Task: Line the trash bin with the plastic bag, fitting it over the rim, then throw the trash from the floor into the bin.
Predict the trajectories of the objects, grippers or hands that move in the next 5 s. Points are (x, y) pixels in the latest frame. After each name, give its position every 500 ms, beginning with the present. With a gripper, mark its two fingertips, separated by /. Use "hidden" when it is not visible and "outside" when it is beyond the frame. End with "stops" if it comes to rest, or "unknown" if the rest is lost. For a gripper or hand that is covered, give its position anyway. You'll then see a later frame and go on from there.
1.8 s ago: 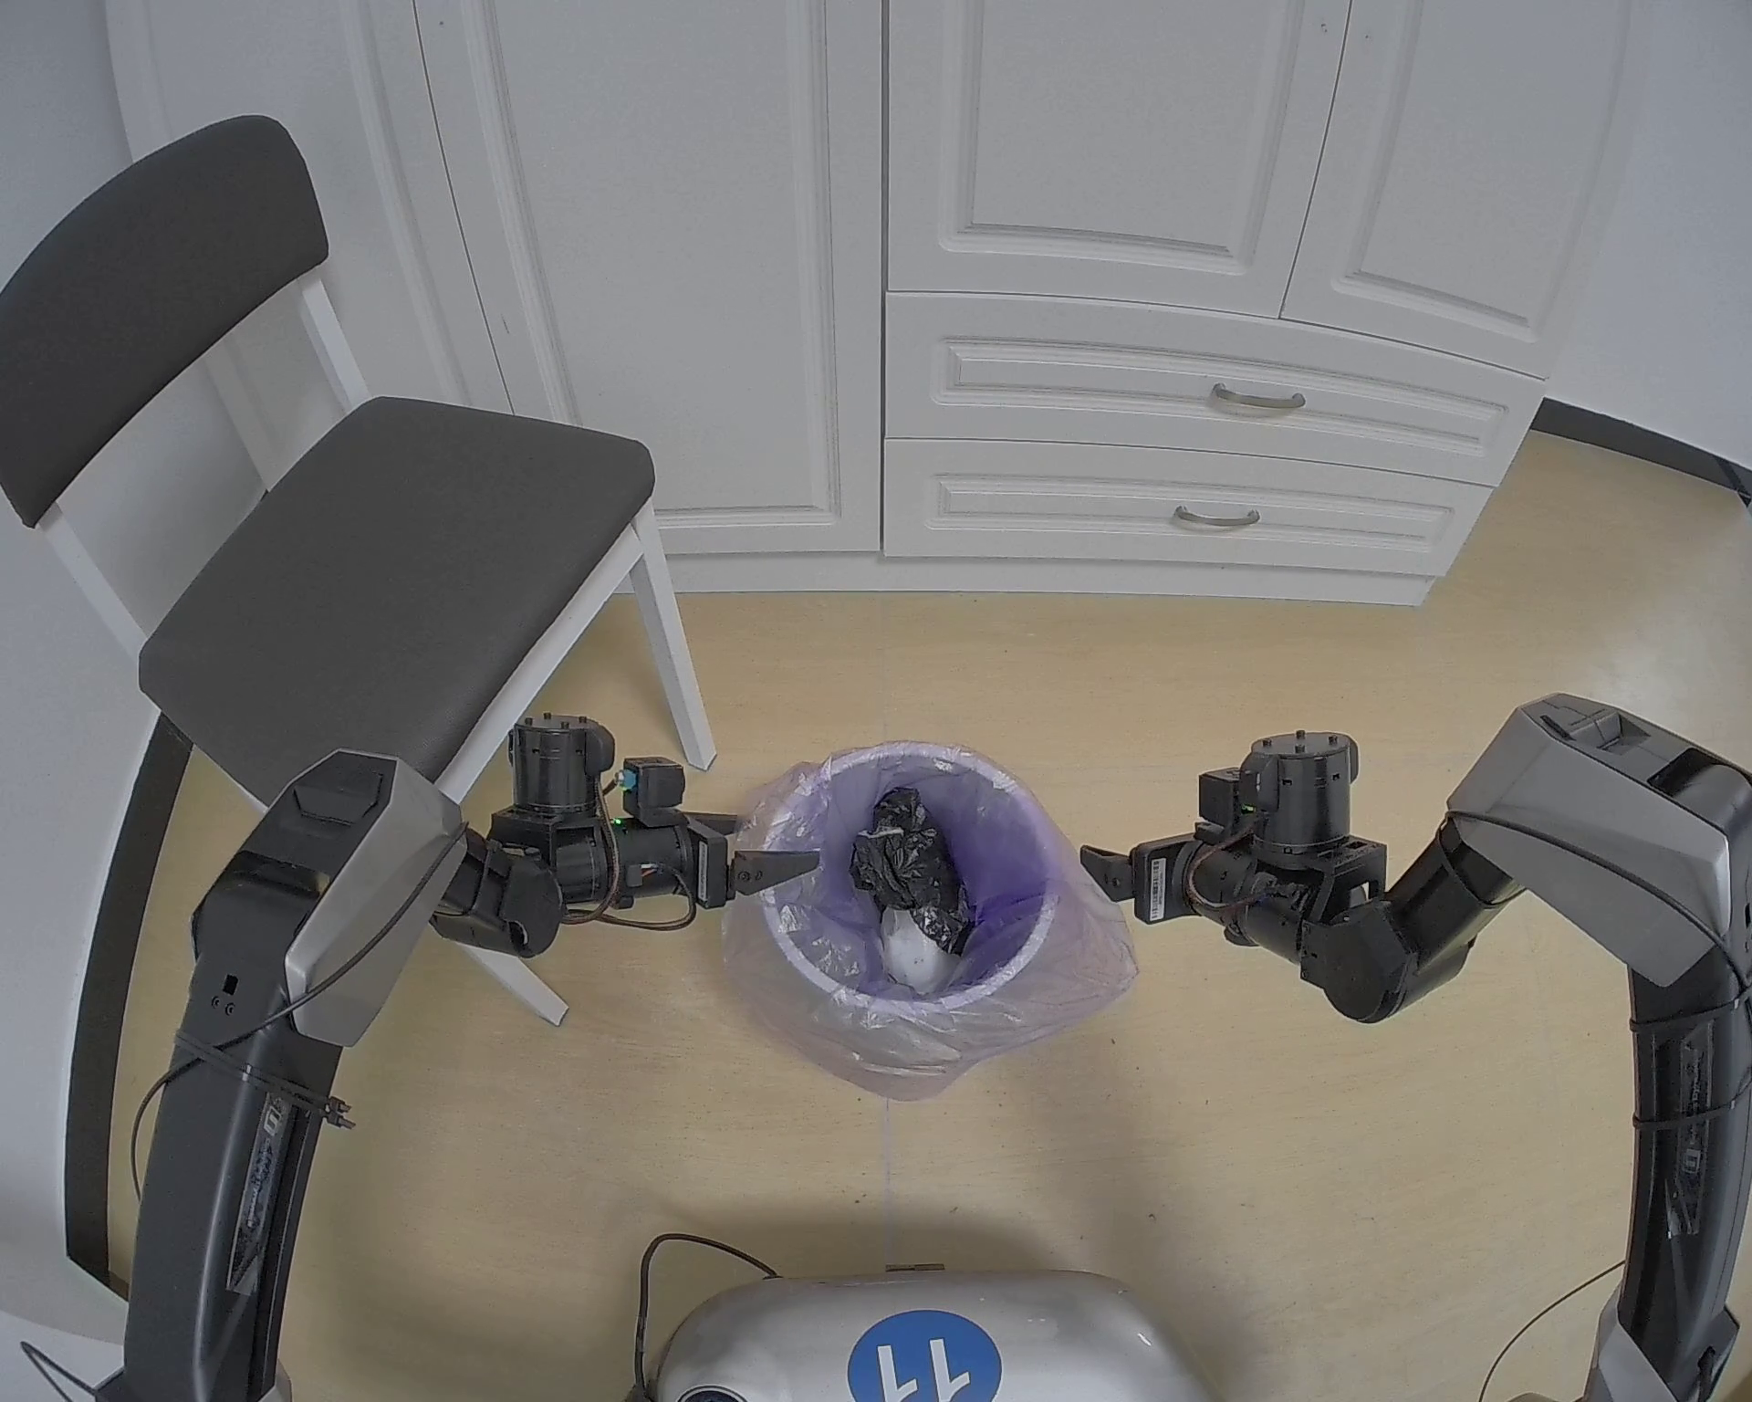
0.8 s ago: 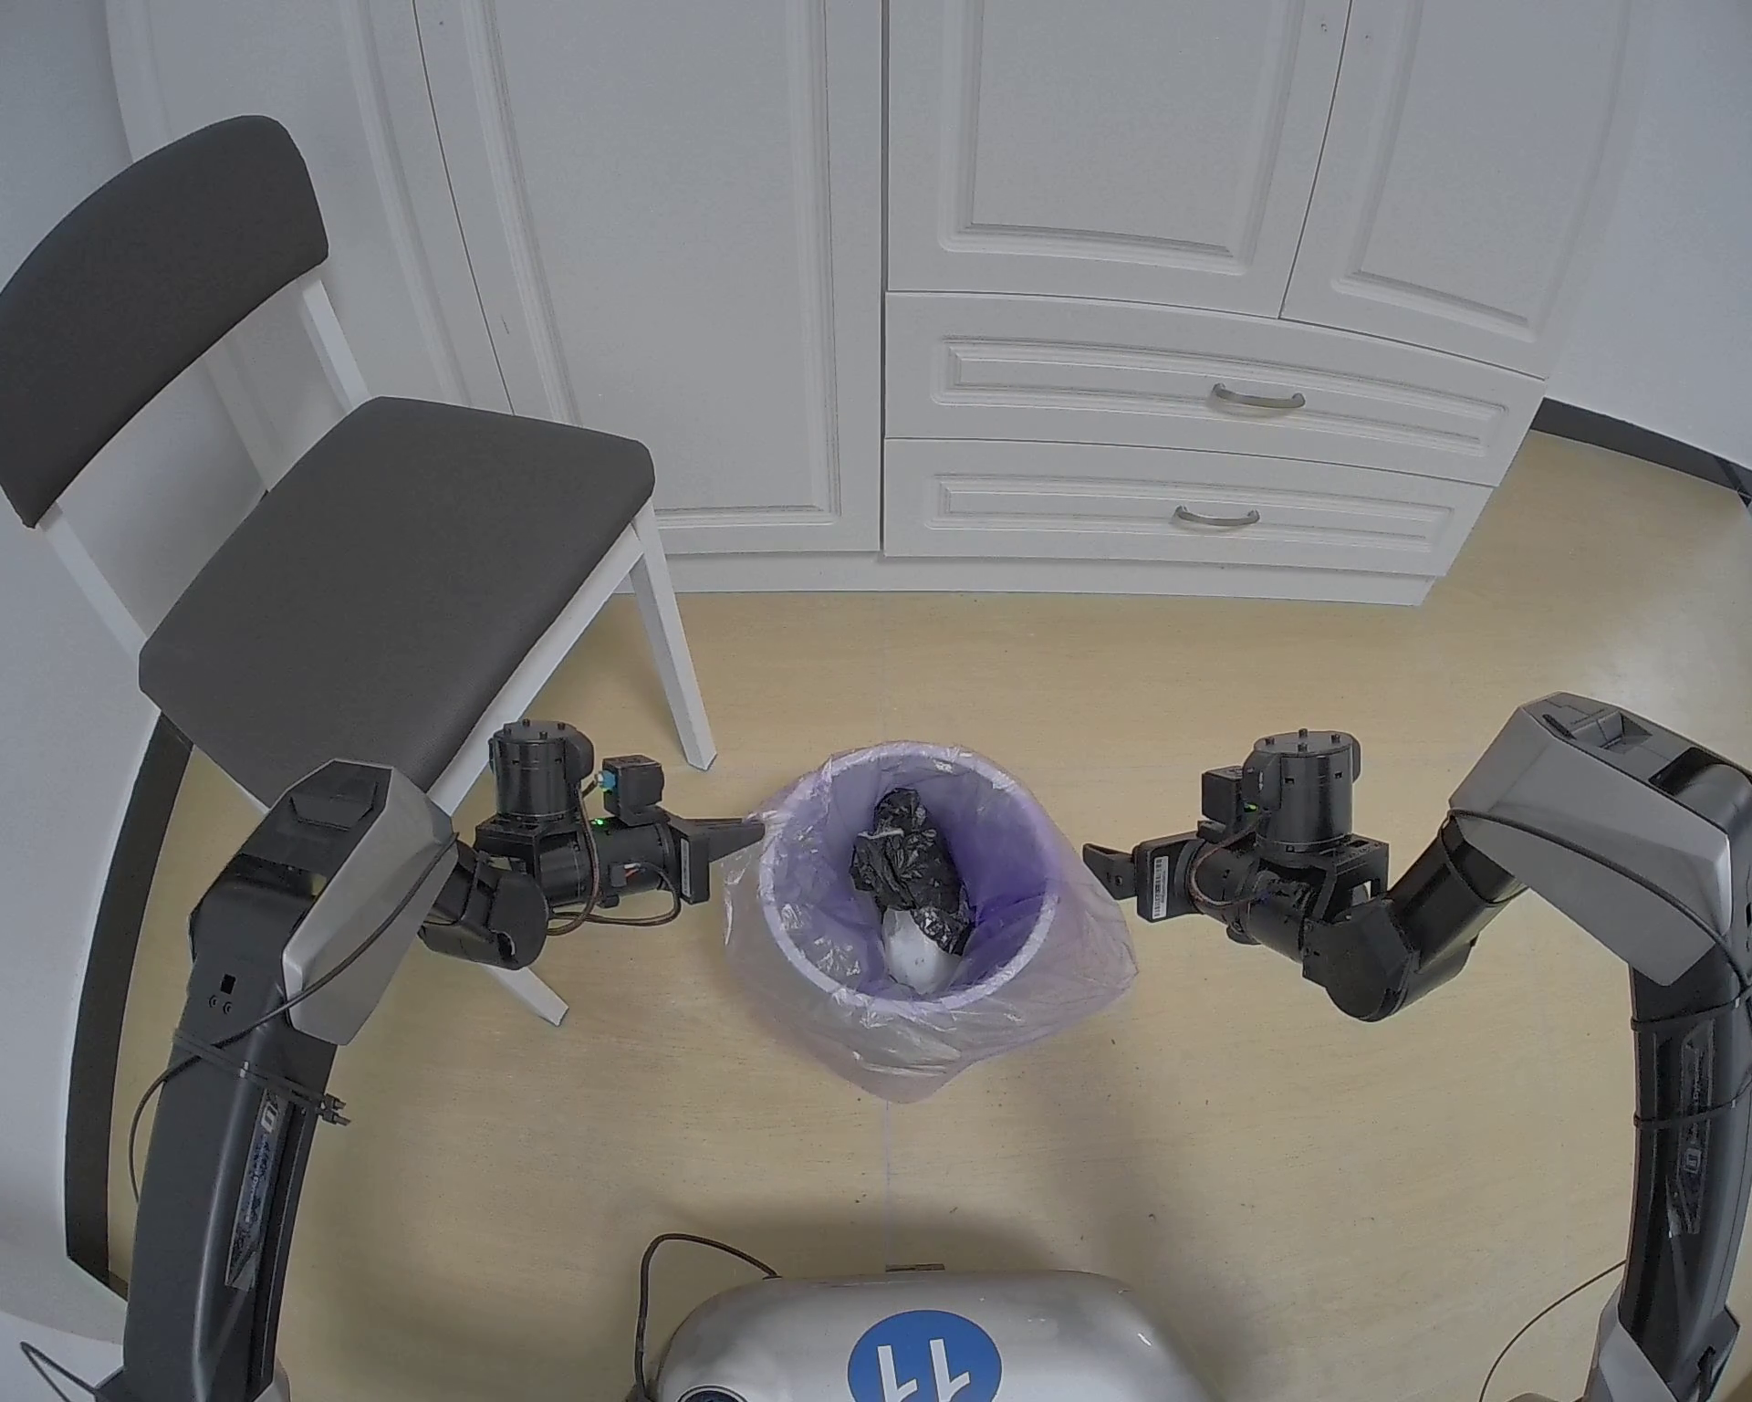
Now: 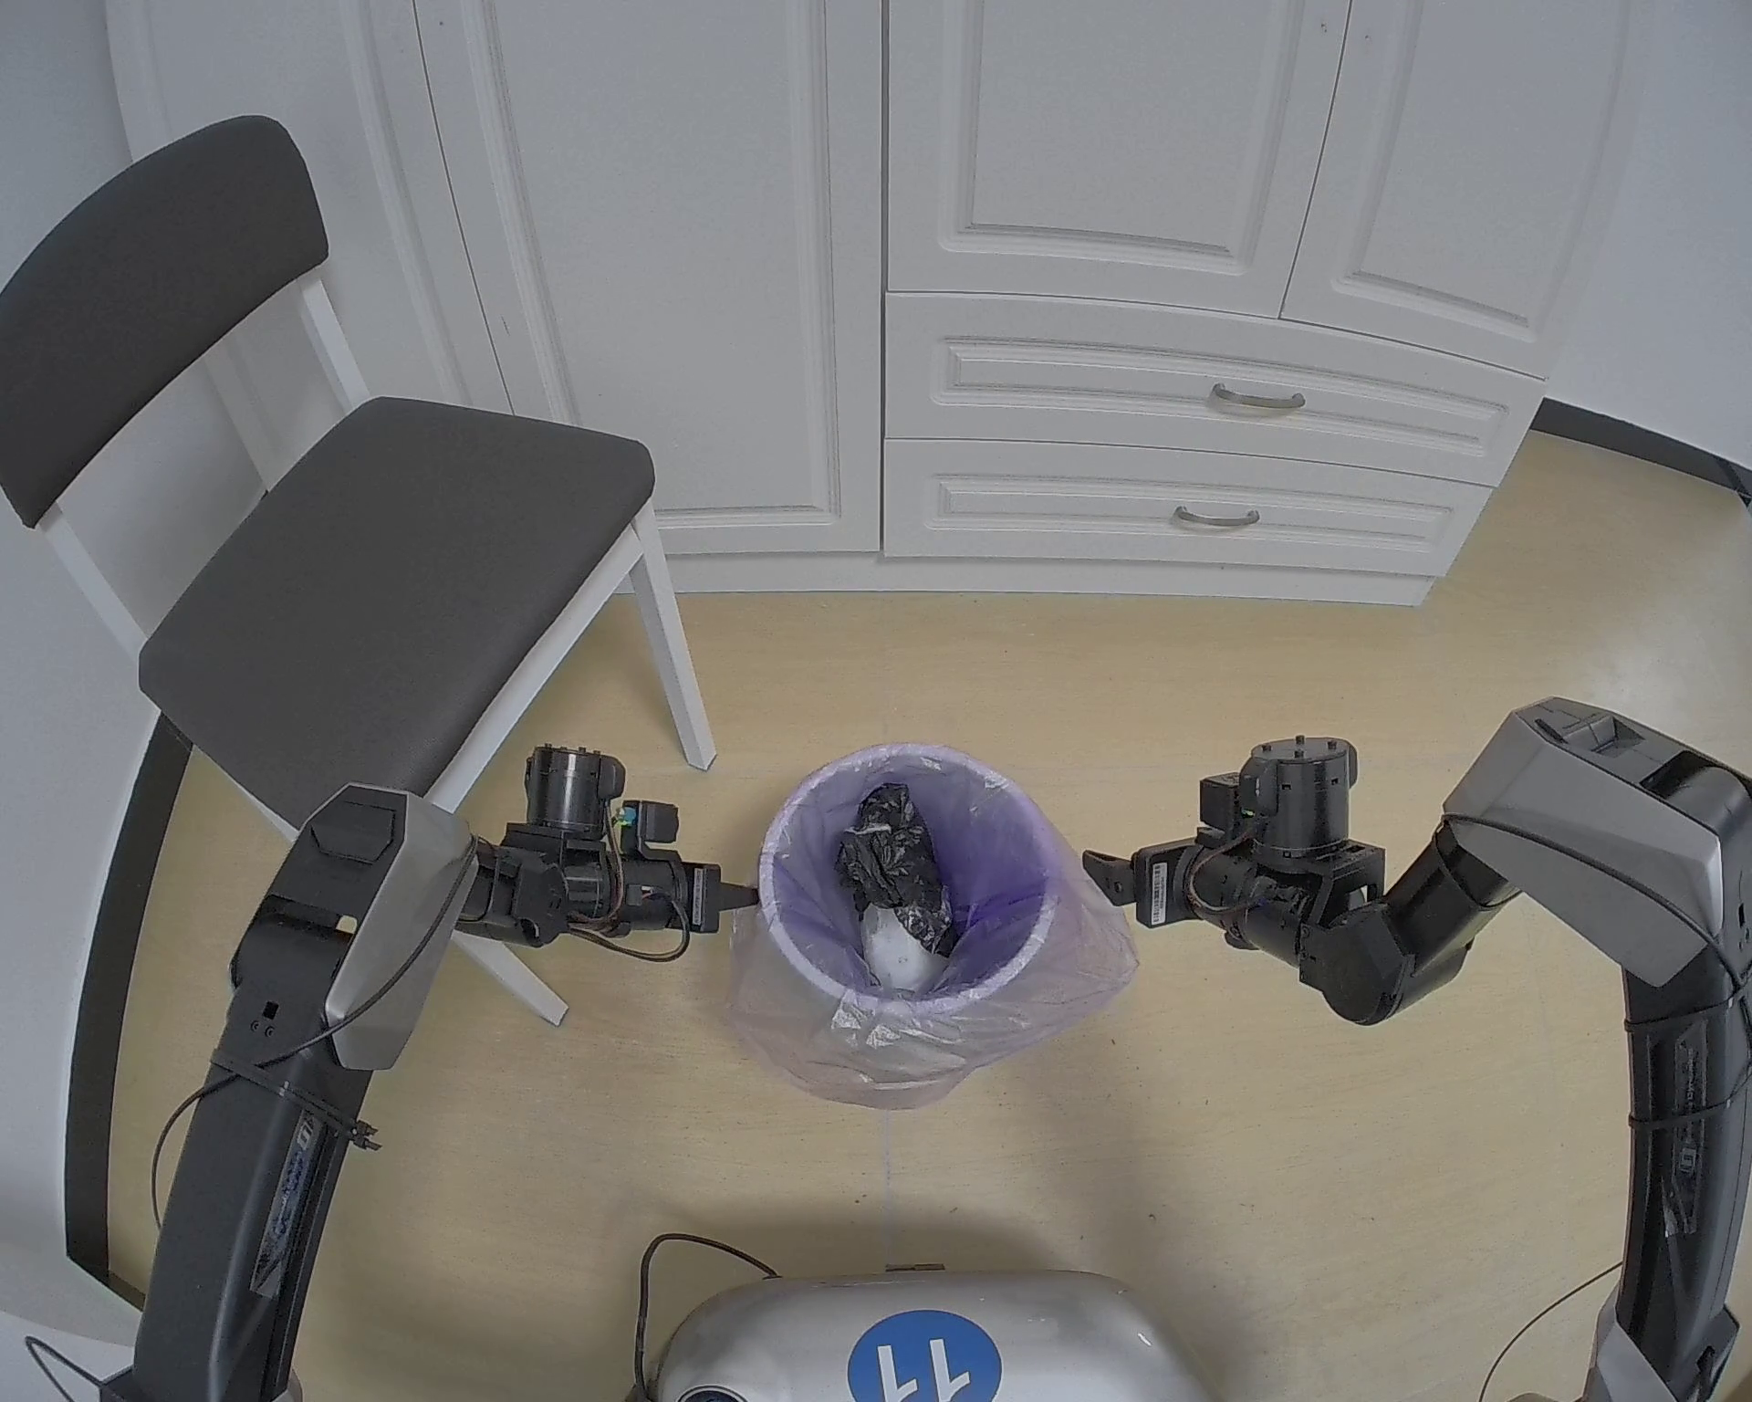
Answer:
robot's left gripper: (757, 893)/(761, 894) (753, 939)/(757, 939) (750, 967)/(754, 967) (750, 968)/(755, 968) (750, 956)/(754, 957) (754, 950)/(758, 950) (719, 916)/(728, 918) (647, 885)/(737, 915) (624, 886)/(715, 932) (668, 914)/(740, 985) (700, 919)/(761, 986)
robot's right gripper: (1091, 860)/(1198, 838) (1089, 879)/(1196, 854) (1092, 886)/(1197, 859) (1109, 870)/(1210, 848) (1059, 877)/(1153, 869) (1030, 932)/(1122, 932) (1078, 904)/(1170, 905) (1089, 904)/(1181, 903) (1095, 900)/(1187, 899) stops

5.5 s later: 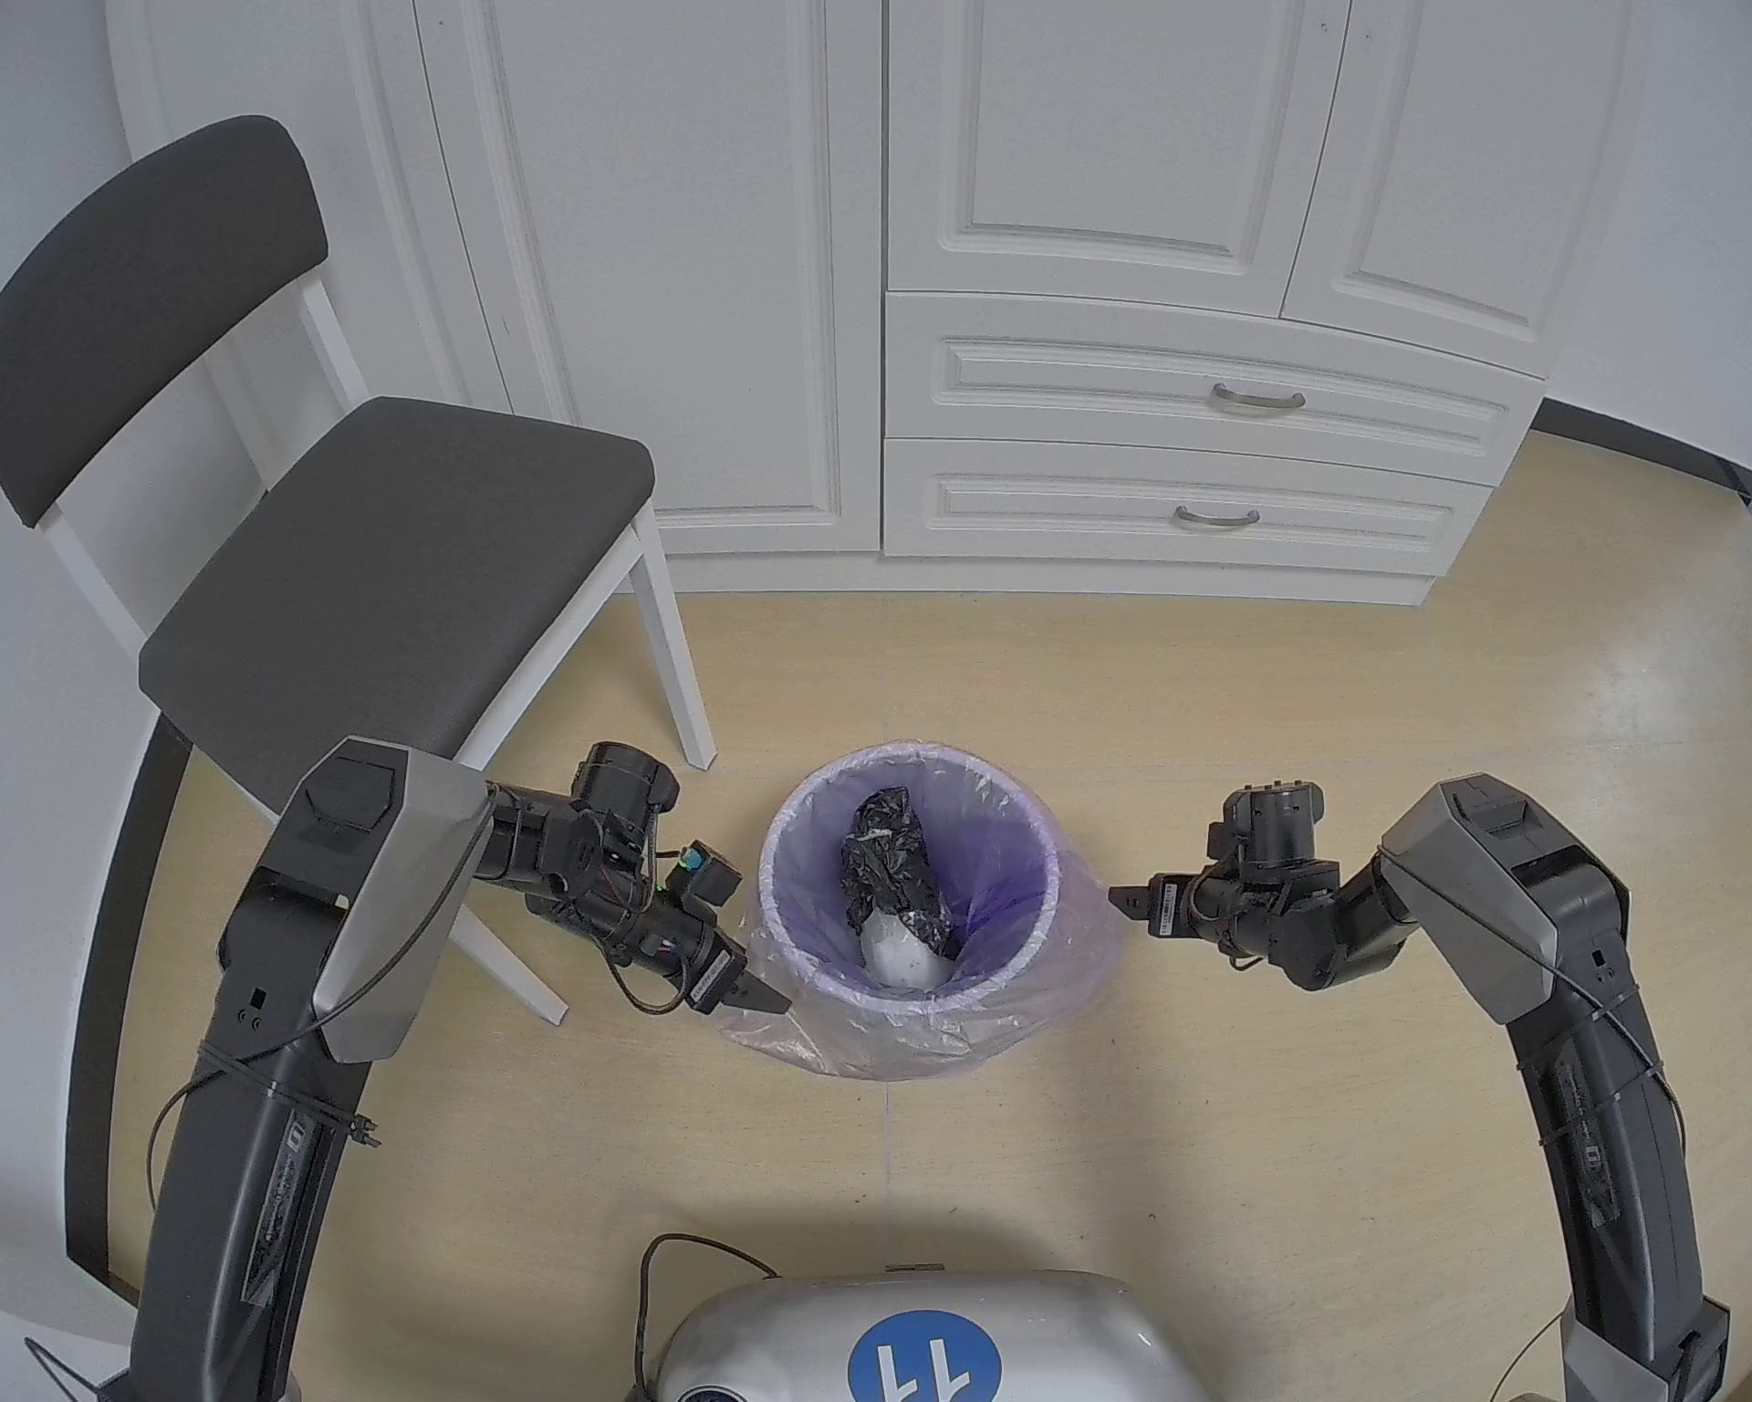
robot's left gripper: (748, 959)/(785, 1001) (746, 953)/(750, 957) (756, 937)/(760, 938) (758, 981)/(762, 983) (764, 982)/(767, 983) (731, 968)/(803, 999) (719, 971)/(783, 1019) (675, 985)/(740, 1039) (652, 924)/(726, 973) (667, 907)/(748, 944) (698, 951)/(777, 987)

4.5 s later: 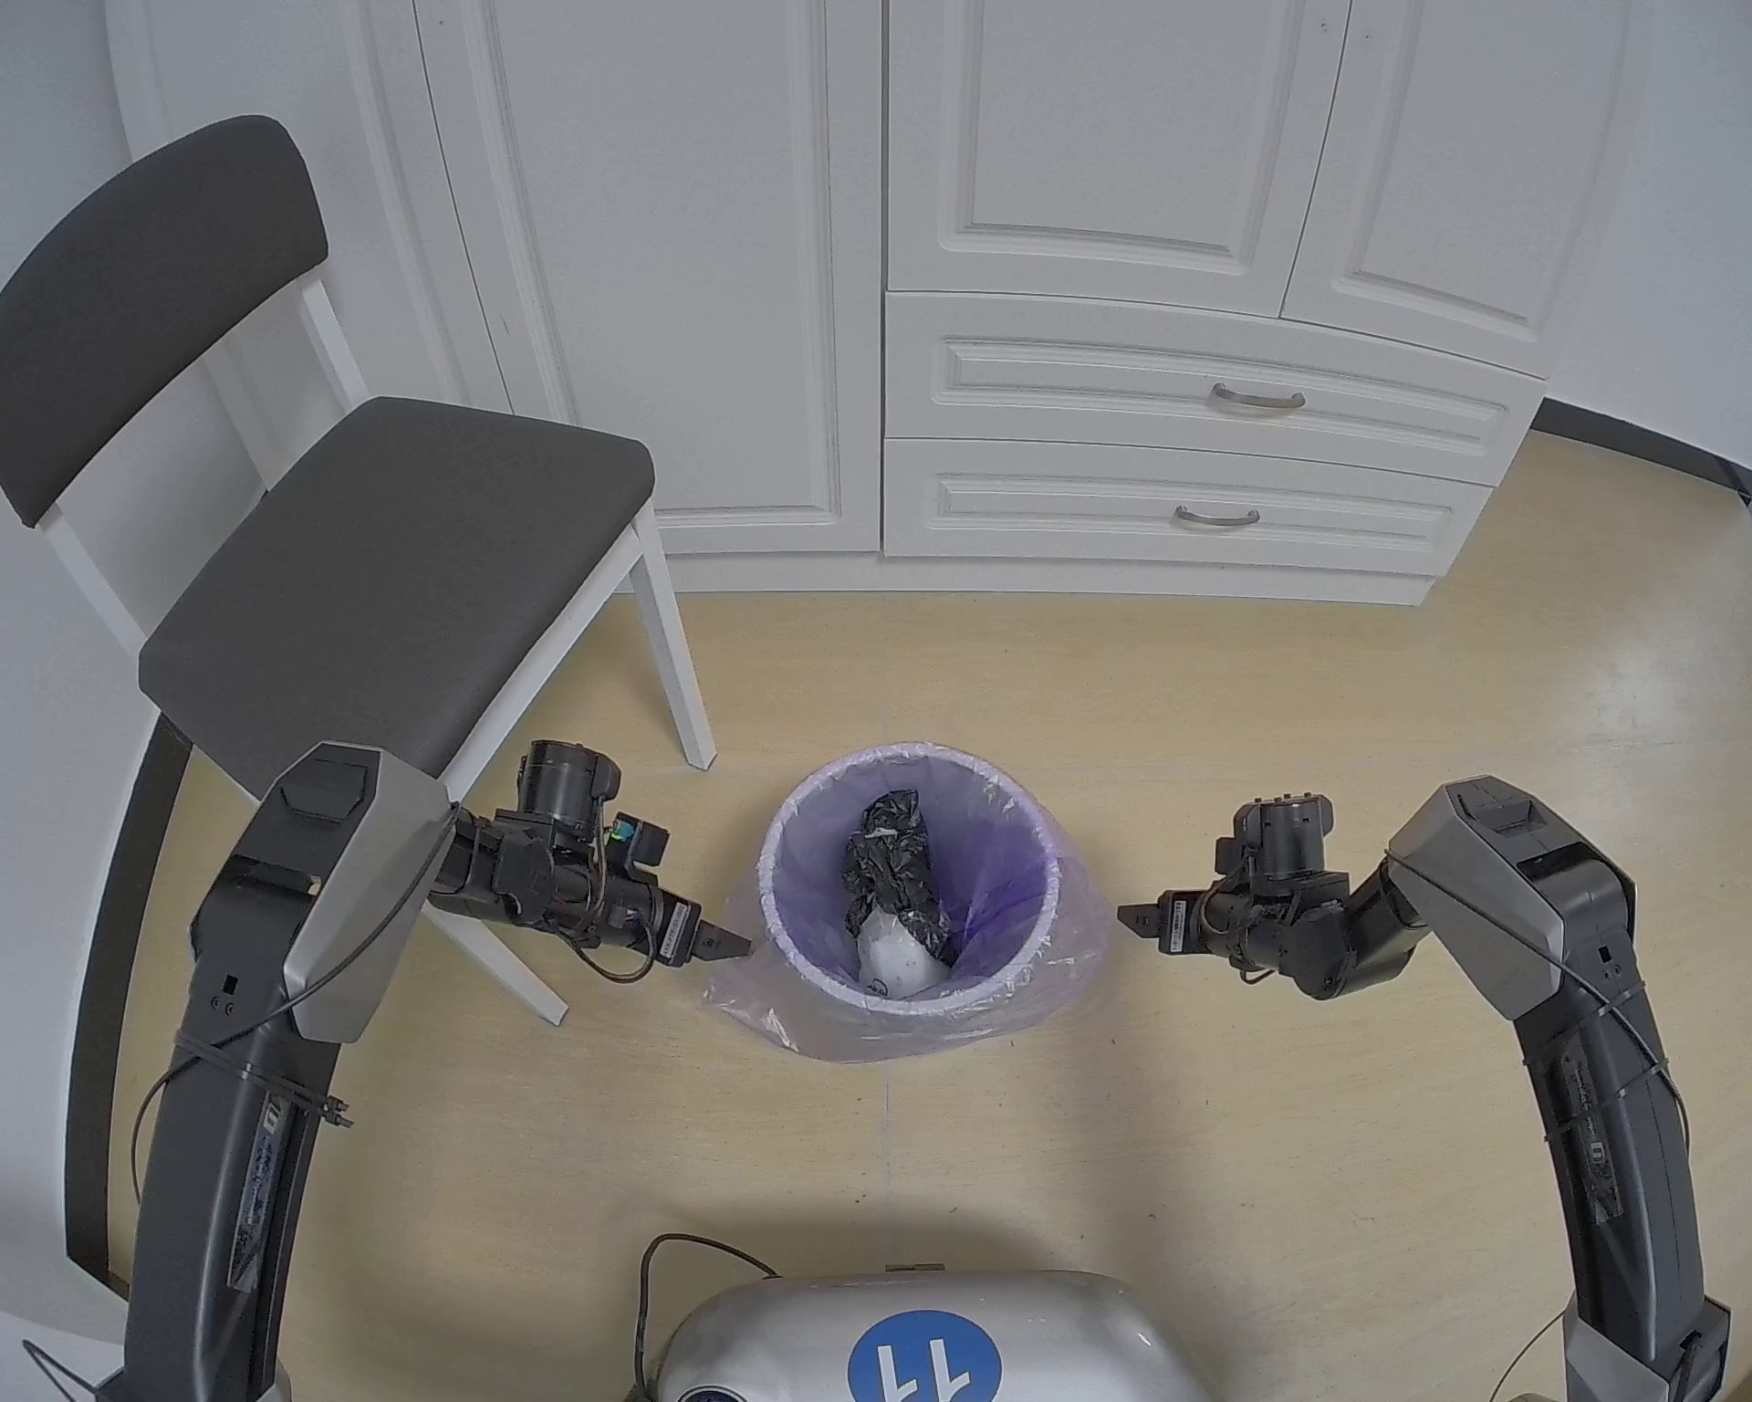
robot's left gripper: (667, 907)/(748, 944) (698, 951)/(777, 987) (652, 927)/(740, 969) (611, 931)/(705, 980) (599, 917)/(701, 973) (605, 858)/(718, 914) (583, 710)/(715, 738) (431, 529)/(576, 521) (141, 412)/(262, 361) (25, 518)/(132, 471) (63, 552)/(172, 513)
robot's right gripper: (1125, 913)/(1213, 911) (1127, 912)/(1215, 910) (1128, 918)/(1216, 912) (1076, 878)/(1165, 877) (1038, 917)/(1127, 915) (1121, 888)/(1211, 889) (1246, 729)/(1343, 733) (1392, 571)/(1489, 588) (1544, 466)/(1633, 509) (1608, 449)/(1687, 501) (1632, 451)/(1707, 503)

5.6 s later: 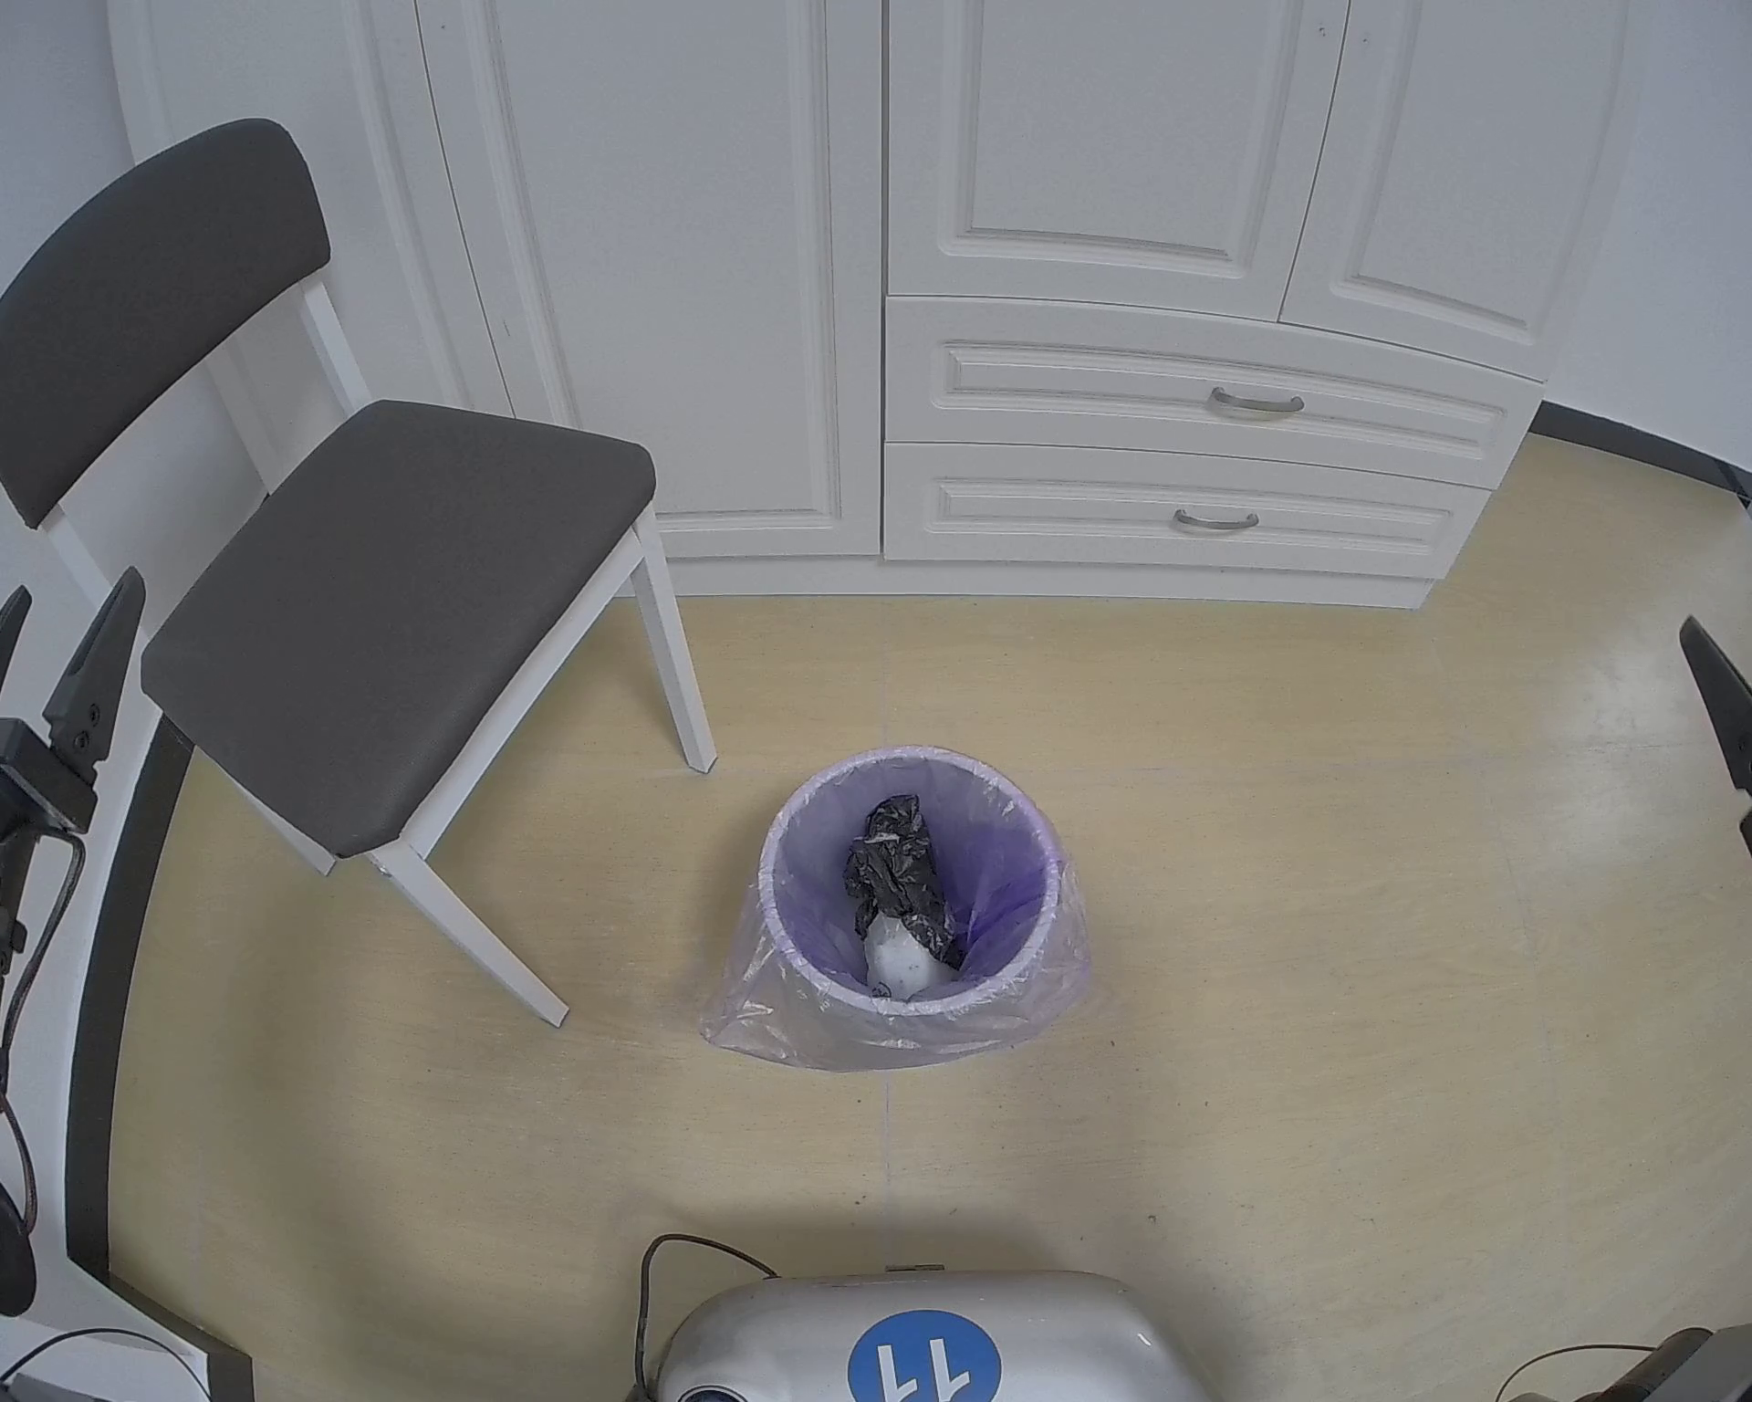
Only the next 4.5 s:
robot's left gripper: (21, 600)/(125, 582) outside/(80, 694) outside/(12, 821) outside outside outside outside/(10, 1109) (43, 1149)/(165, 1210) (76, 1180)/(201, 1241) (75, 1179)/(201, 1241)
robot's right gripper: (1693, 632)/outside outside outside outside outside outside outside outside outside (1672, 1150)/outside

